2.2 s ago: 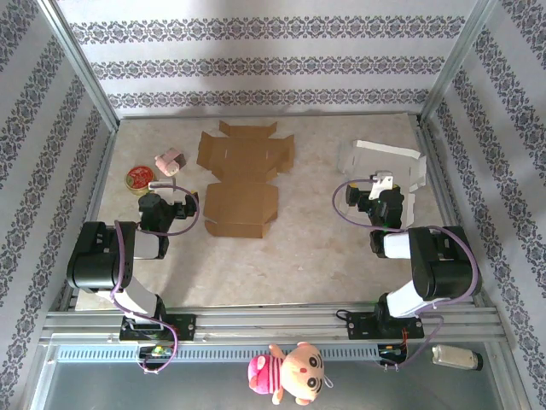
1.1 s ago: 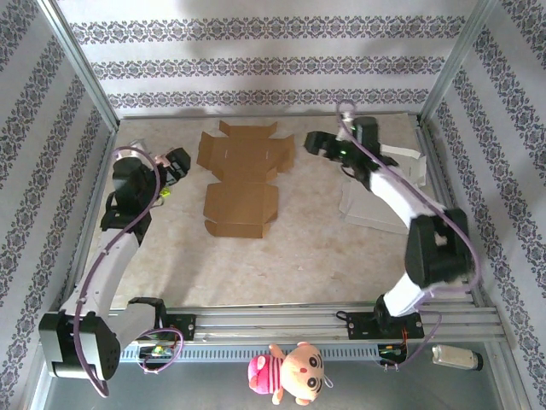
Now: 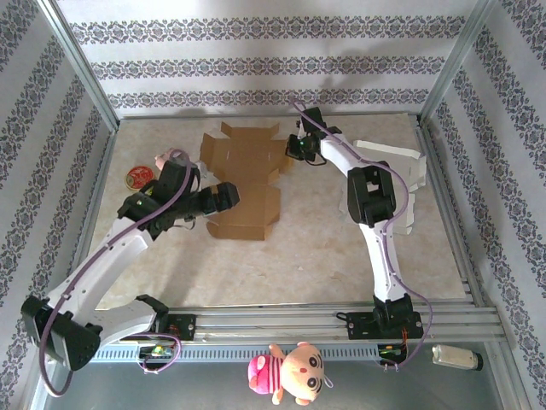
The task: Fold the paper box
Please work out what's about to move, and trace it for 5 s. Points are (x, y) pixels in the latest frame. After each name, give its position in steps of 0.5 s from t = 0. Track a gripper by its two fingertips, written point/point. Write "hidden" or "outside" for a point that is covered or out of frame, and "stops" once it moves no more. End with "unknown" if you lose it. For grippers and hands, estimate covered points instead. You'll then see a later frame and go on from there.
brown cardboard box: (246, 180) (268, 206) (278, 214) (276, 205) (275, 203) (276, 207) (276, 208) (290, 223) (293, 209) stops
robot's left gripper: (208, 206)/(235, 197) (191, 189)/(214, 179) (218, 190)/(227, 185) (225, 173)/(225, 173) (239, 162)/(239, 162) (237, 161)/(237, 161) (216, 157)/(234, 160) (225, 184)/(231, 173) (251, 172)/(255, 162) (269, 165)/(272, 158) (268, 169)/(271, 164)
robot's right gripper: (289, 154)/(289, 154) (311, 164)/(311, 164) (313, 172)/(313, 172) (303, 154)/(320, 150) (289, 152)/(295, 128) (293, 152)/(295, 146) (291, 155)/(291, 155) (290, 170)/(290, 169) (291, 160)/(291, 160) (291, 160)/(291, 159) (289, 171)/(292, 156)

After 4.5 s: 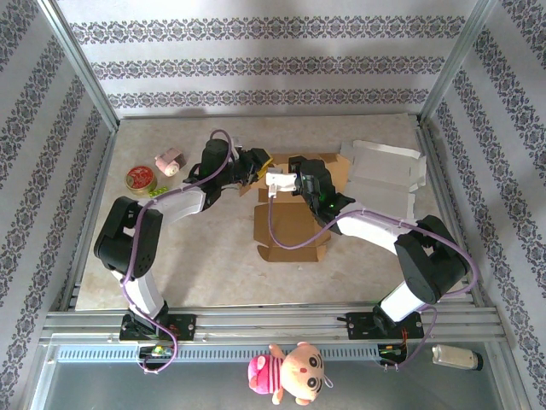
robot's left gripper: (269, 164)/(272, 158) (268, 169)/(271, 165) (268, 170)/(271, 166) (268, 170)/(271, 166) (268, 169)/(271, 165) (264, 172)/(273, 163) (234, 182)/(245, 177) (250, 195)/(260, 193) (261, 197)/(270, 195) (271, 209)/(280, 207) (259, 198)/(271, 197)
robot's right gripper: (291, 160)/(291, 160) (289, 171)/(293, 155) (287, 152)/(301, 130) (288, 178)/(293, 152) (290, 181)/(289, 161) (290, 173)/(290, 163) (290, 178)/(290, 166) (292, 180)/(292, 167) (293, 178)/(293, 165) (293, 173)/(294, 161) (295, 174)/(296, 161)

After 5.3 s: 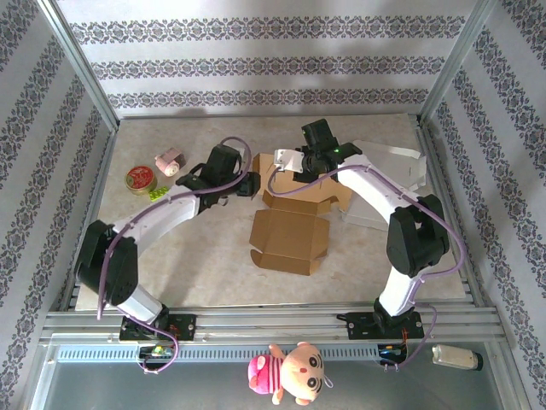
brown cardboard box: (295, 212) (296, 213) (299, 214) (304, 205) (308, 194) (301, 182) (301, 184) (302, 186) (302, 191) (303, 192) (298, 190)
robot's left gripper: (241, 180)/(256, 182) (249, 188)/(257, 190) (255, 187)/(255, 187) (264, 184)/(264, 184) (271, 202)/(276, 202) (240, 174)/(257, 176) (246, 149)/(265, 162) (260, 140)/(260, 140) (259, 150)/(259, 150) (264, 151)/(264, 152) (266, 142)/(266, 142)
robot's right gripper: (295, 174)/(296, 161) (296, 172)/(297, 162) (300, 161)/(300, 160) (298, 144)/(298, 144) (301, 147)/(301, 147) (303, 143)/(303, 143) (303, 145)/(303, 144) (300, 140)/(300, 140) (296, 148)/(316, 121) (315, 131)/(332, 126) (317, 146)/(327, 147)

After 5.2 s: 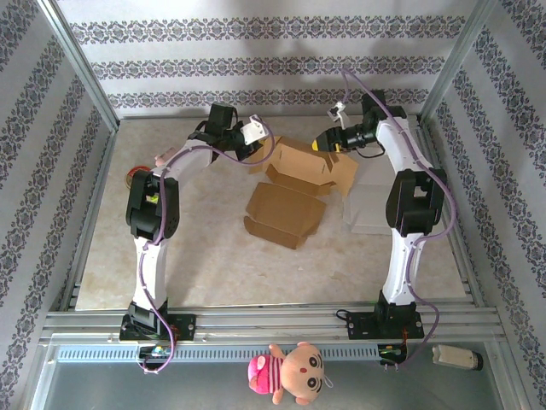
brown cardboard box: (294, 190) (287, 189) (281, 186) (276, 184) (274, 184) (273, 184) (274, 187) (273, 190) stops
robot's left gripper: (262, 142)/(262, 142) (259, 140)/(259, 140) (247, 136)/(247, 136) (245, 138)/(245, 138) (254, 140)/(254, 140) (254, 136)/(254, 136) (257, 143)/(257, 143) (253, 160)/(262, 162) (220, 140)/(238, 145) (225, 148)/(238, 163) (251, 159)/(258, 177)
robot's right gripper: (313, 148)/(321, 149) (308, 145)/(321, 146) (298, 134)/(311, 134) (287, 145)/(297, 146) (283, 151)/(293, 151) (281, 150)/(290, 149) (281, 152)/(290, 150) (278, 163)/(286, 158) stops

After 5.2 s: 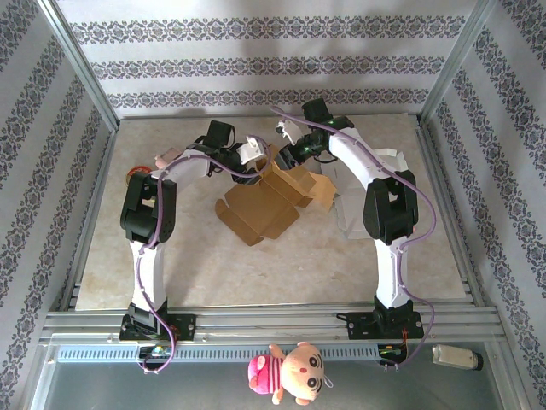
brown cardboard box: (273, 192) (278, 193) (278, 193) (278, 194) (277, 195) (273, 190) (271, 187) (274, 193) (284, 212) (285, 214) (280, 214)
robot's left gripper: (256, 160)/(261, 176) (256, 155)/(263, 176) (240, 126)/(248, 146) (255, 142)/(259, 160) (263, 150)/(267, 165) (267, 150)/(272, 162) (273, 158)/(275, 160) (271, 162)/(271, 162) (269, 185)/(269, 186) (272, 182)/(279, 187) (275, 181)/(275, 181)
robot's right gripper: (278, 164)/(286, 158) (285, 158)/(294, 154) (284, 159)/(293, 156) (284, 158)/(293, 155) (284, 159)/(293, 156) (284, 159)/(293, 156) (284, 158)/(293, 156) (281, 156)/(293, 154) (277, 162)/(288, 160) (281, 163)/(288, 161) (286, 162)/(299, 162)

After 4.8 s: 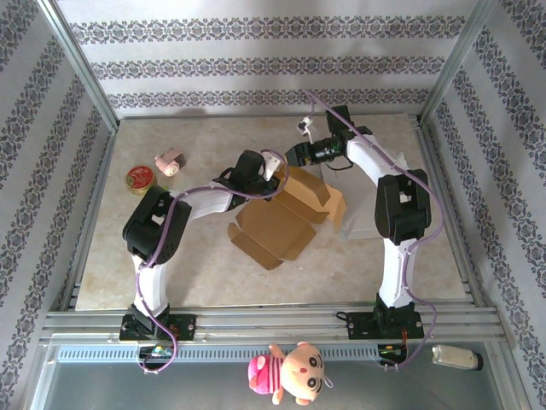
brown cardboard box: (284, 214) (276, 214) (275, 215) (265, 217) (263, 216) (260, 215) stops
robot's left gripper: (277, 181)/(277, 181) (258, 184)/(259, 184) (254, 180)/(261, 183) (242, 183)/(244, 184) (227, 185)/(239, 187) (203, 172)/(225, 165) (220, 186)/(240, 172) (229, 184)/(246, 172) (219, 183)/(237, 171) (220, 186)/(234, 175) (221, 186)/(234, 175)
robot's right gripper: (283, 162)/(292, 160) (292, 154)/(309, 156) (289, 149)/(307, 152) (297, 156)/(317, 163) (293, 156)/(314, 164) (279, 163)/(299, 170) (271, 169)/(289, 178) (268, 171)/(283, 178) (262, 165)/(272, 167) (262, 165)/(271, 167) (272, 158)/(287, 161)

